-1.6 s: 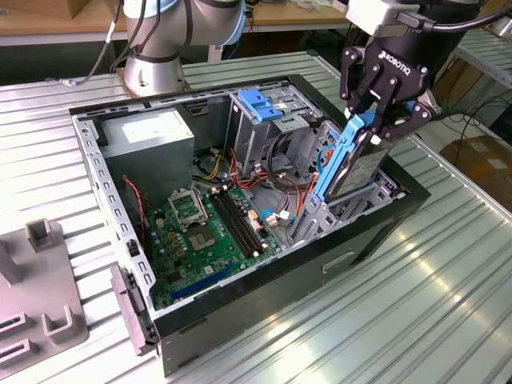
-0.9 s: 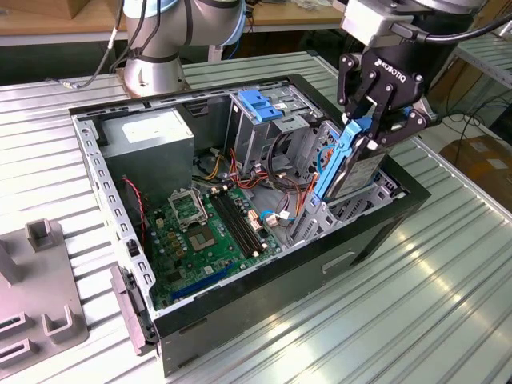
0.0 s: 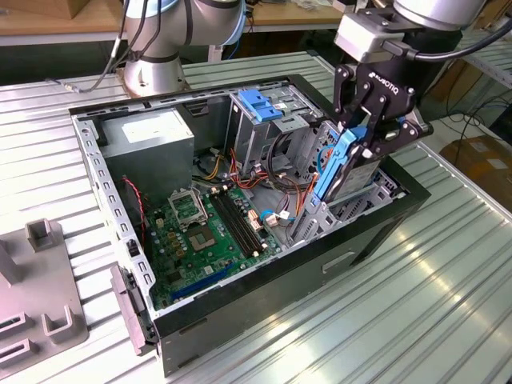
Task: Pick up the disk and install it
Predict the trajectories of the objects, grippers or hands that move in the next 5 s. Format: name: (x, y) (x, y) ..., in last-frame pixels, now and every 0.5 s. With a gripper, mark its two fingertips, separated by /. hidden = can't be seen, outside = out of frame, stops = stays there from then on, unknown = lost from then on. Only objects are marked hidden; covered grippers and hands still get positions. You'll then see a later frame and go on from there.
hard disk in blue caddy: (351, 168) (349, 172) (347, 176) (344, 181) (342, 186) (339, 189) (336, 193) (335, 197) (333, 200) (332, 204) (330, 207)
gripper: (344, 148)/(357, 161) (342, 152)/(355, 165) (340, 157)/(352, 170) (337, 162)/(349, 175) (334, 167)/(345, 180) (330, 173)/(342, 186) (329, 175)/(341, 188) (329, 175)/(341, 188) (329, 175)/(341, 189) (330, 177)/(339, 187) (334, 181)/(335, 183)

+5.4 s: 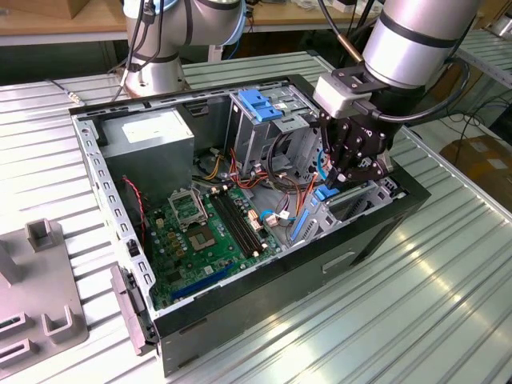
gripper: (335, 182)/(335, 182) (335, 182)/(335, 182) (335, 182)/(335, 182) (346, 178)/(346, 178) (348, 176)/(348, 176) (352, 175)/(352, 175) (356, 173)/(356, 173) (361, 169)/(361, 169) (363, 168)/(363, 168) stops

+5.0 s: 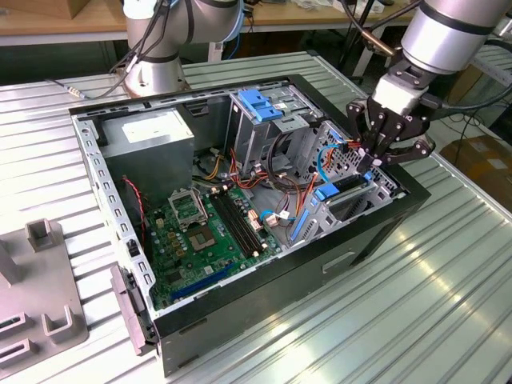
gripper: (364, 166)/(364, 166) (368, 163)/(368, 163) (373, 156)/(373, 156) (369, 146)/(369, 146) (369, 145)/(369, 145) stops

